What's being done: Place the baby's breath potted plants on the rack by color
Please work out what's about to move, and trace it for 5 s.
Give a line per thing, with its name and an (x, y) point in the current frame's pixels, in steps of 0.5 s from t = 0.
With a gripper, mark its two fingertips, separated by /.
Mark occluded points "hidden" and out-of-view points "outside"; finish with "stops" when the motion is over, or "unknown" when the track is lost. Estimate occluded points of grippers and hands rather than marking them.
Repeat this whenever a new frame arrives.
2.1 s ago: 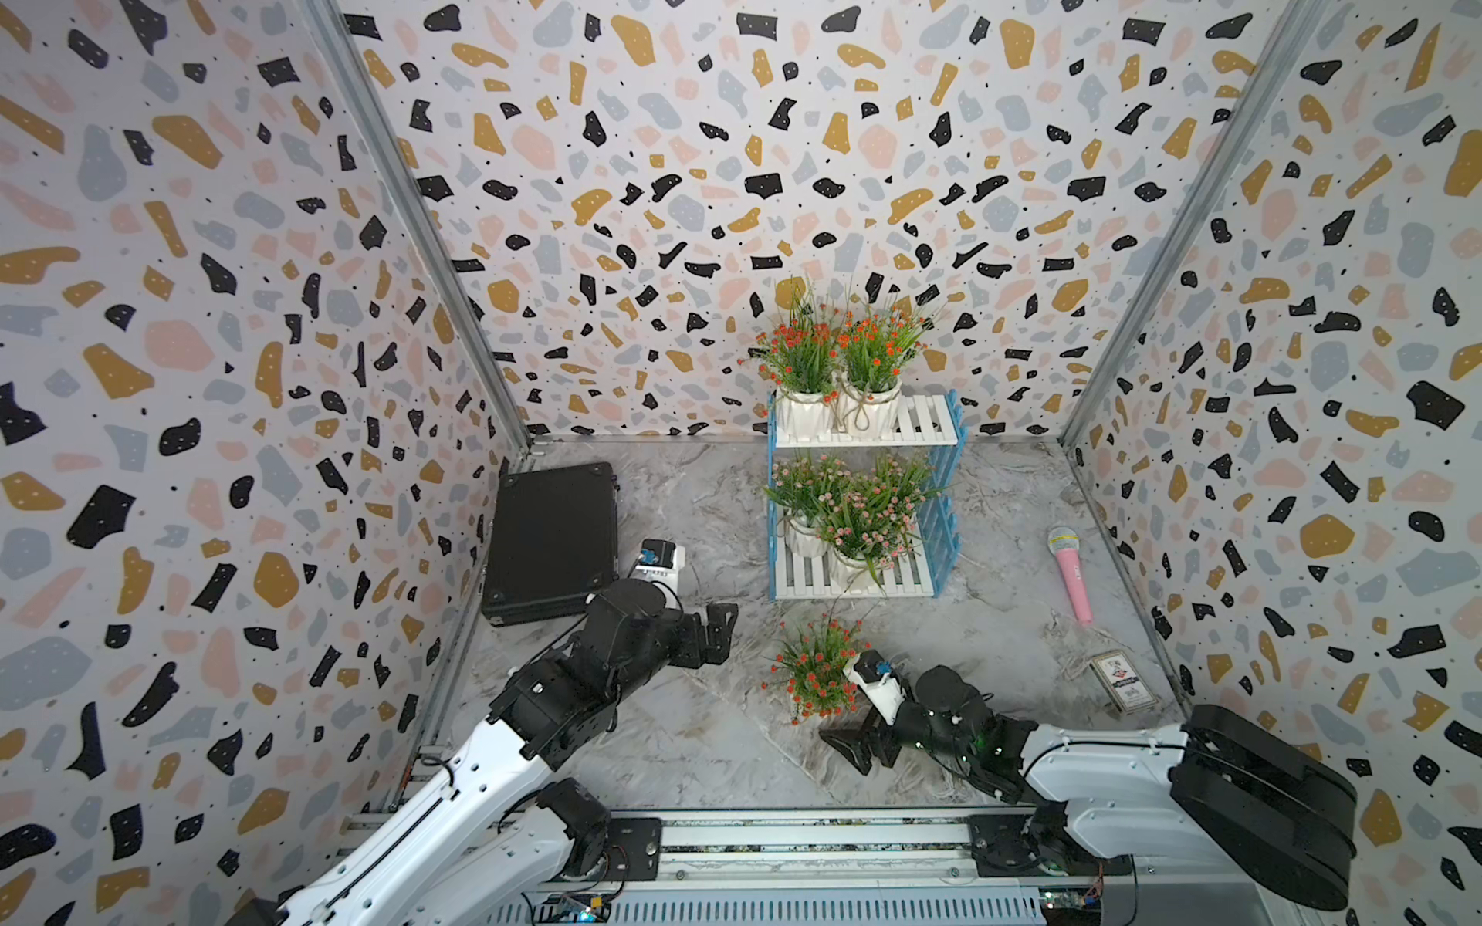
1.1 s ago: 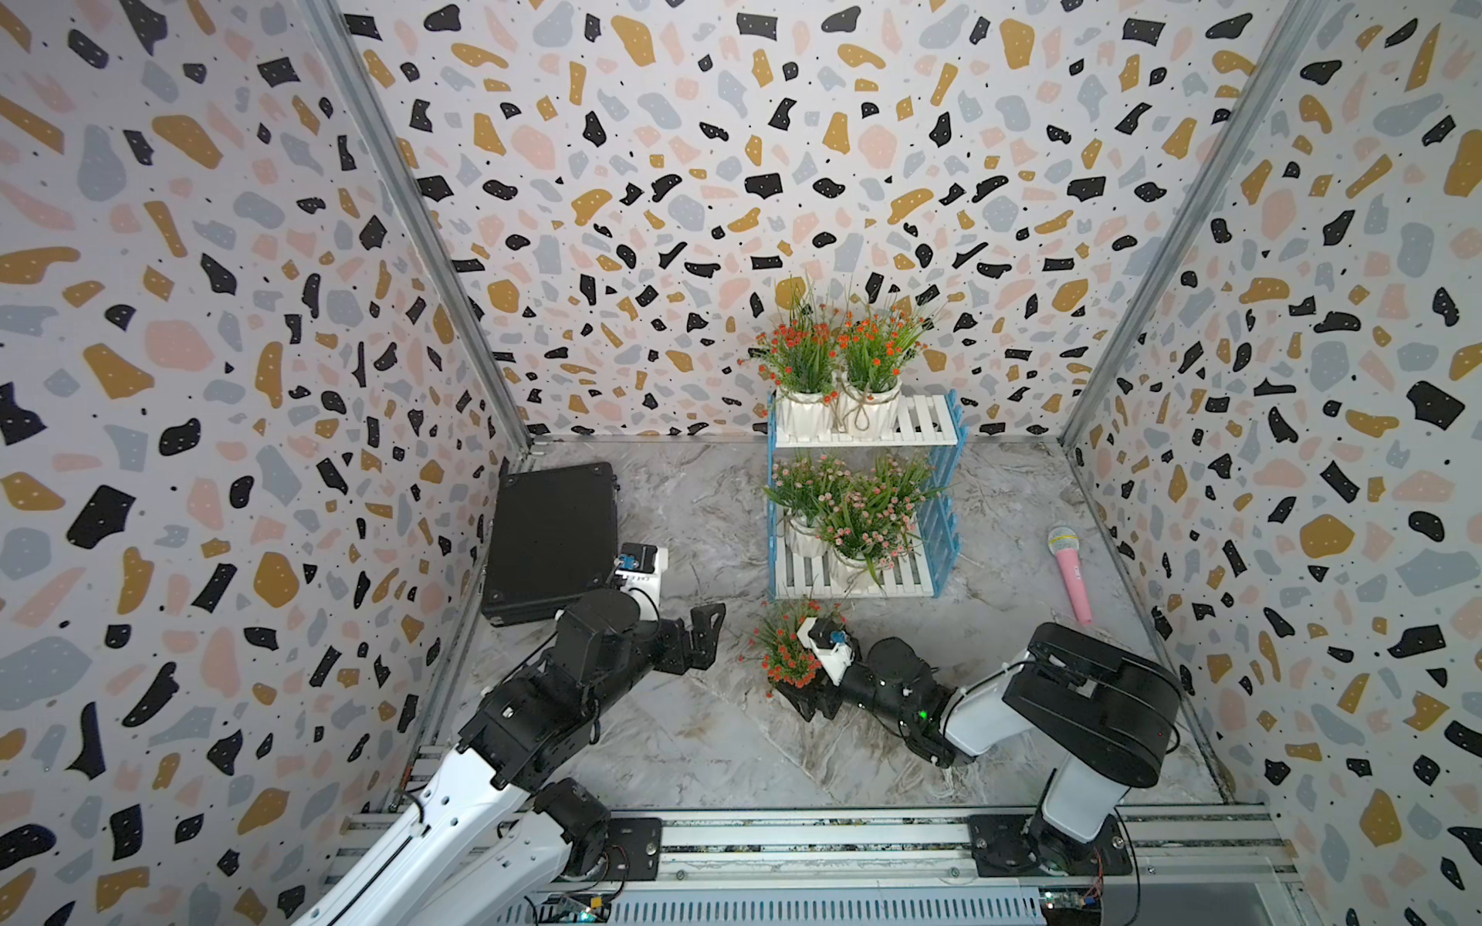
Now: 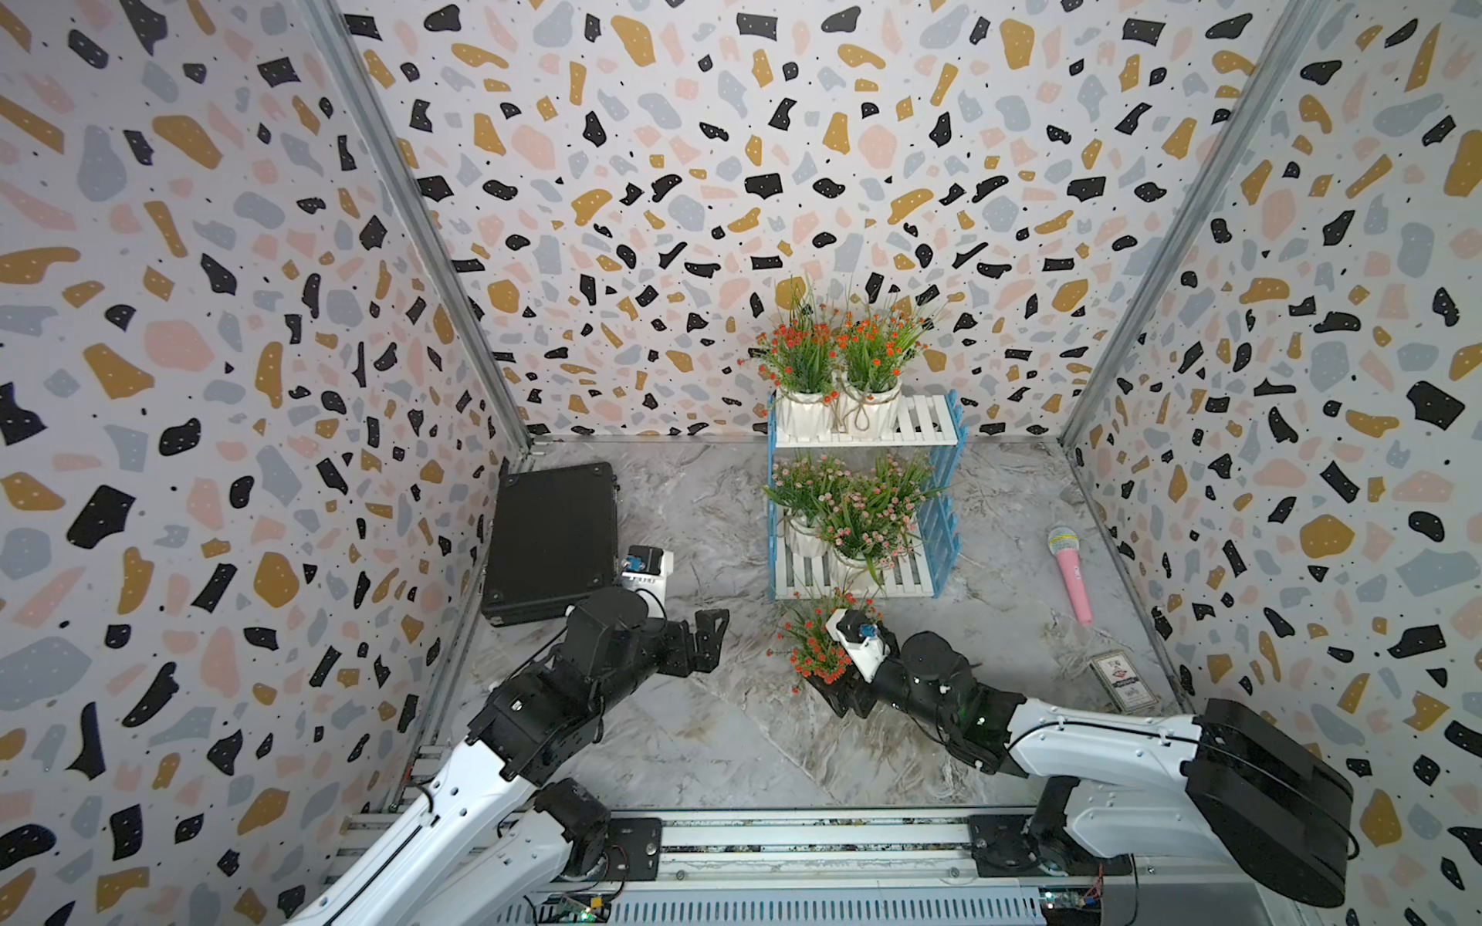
red-flowered plant in white pot: (820, 648) (818, 655) (816, 656) (814, 654) (813, 653) (820, 654) (829, 649) (837, 611) (873, 539) (931, 422) (942, 363)
robot's right gripper: (801, 667)/(831, 626) (802, 675)/(831, 634) (799, 682)/(828, 642) (793, 679)/(822, 640) (791, 678)/(820, 639) (796, 683)/(825, 643) (808, 675)/(838, 633) (813, 630)/(850, 590) (854, 552)/(901, 522) (907, 433)/(962, 416) (910, 369)/(961, 357)

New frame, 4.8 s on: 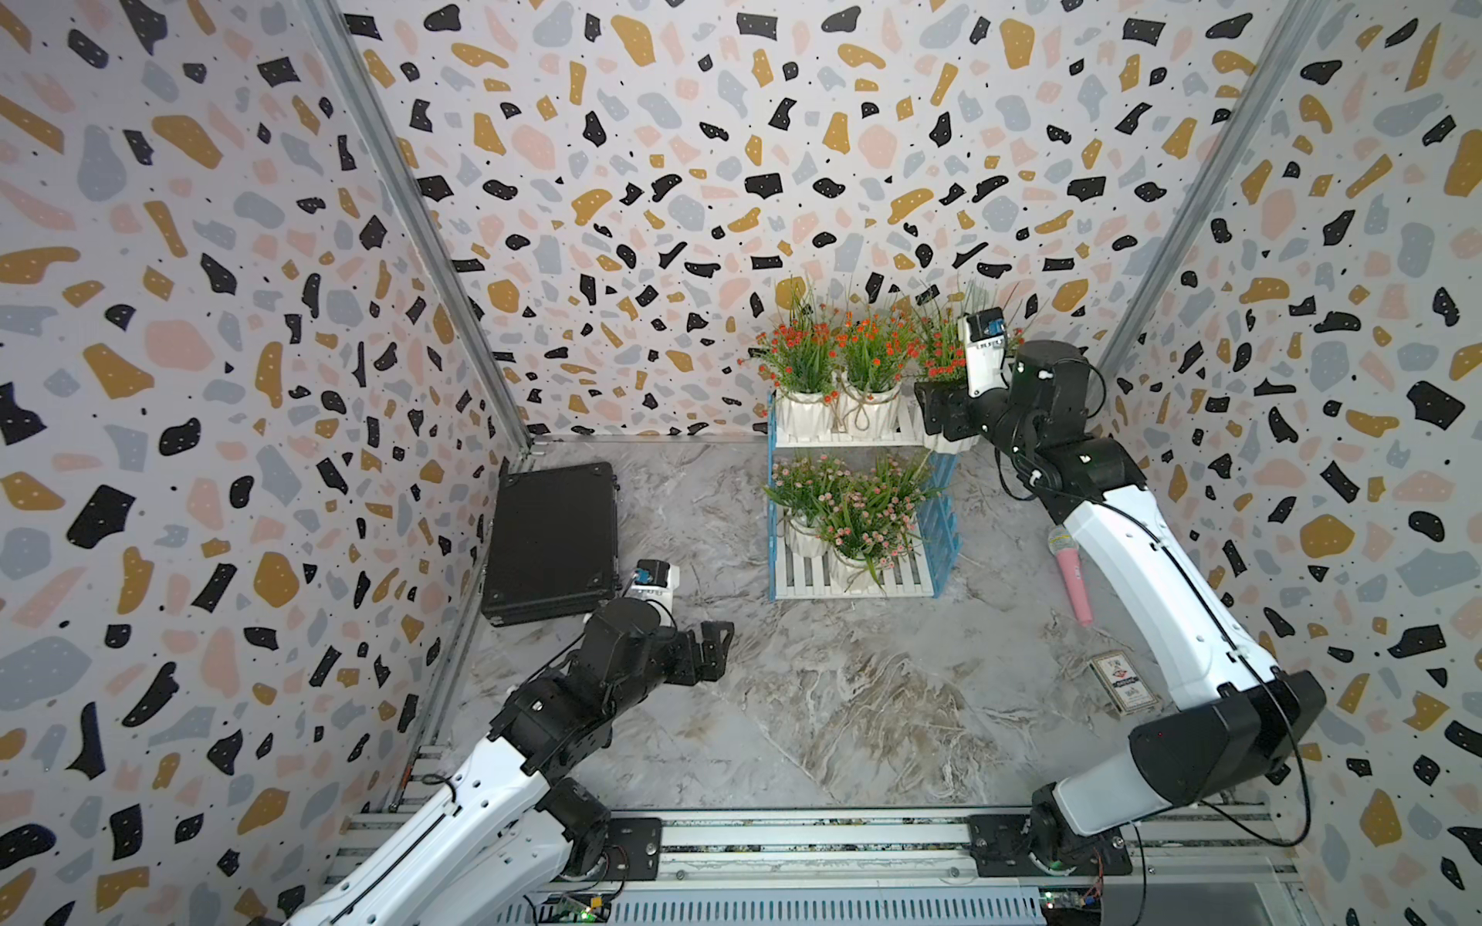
robot's left gripper: (671, 624)/(731, 627) (671, 623)/(731, 627) (670, 622)/(730, 627) (670, 623)/(730, 627) (670, 623)/(730, 627) (670, 623)/(730, 627) (672, 623)/(732, 628) (677, 625)/(736, 629) (682, 584)/(738, 571) (563, 565)/(622, 550) (577, 585)/(637, 580)
robot's right gripper: (917, 381)/(971, 368) (902, 366)/(951, 353) (901, 368)/(950, 356) (898, 363)/(955, 350) (898, 363)/(954, 349) (901, 359)/(958, 341) (913, 356)/(973, 335) (949, 421)/(1013, 394) (972, 524)/(1026, 525) (993, 544)/(1046, 555) (990, 558)/(1044, 566)

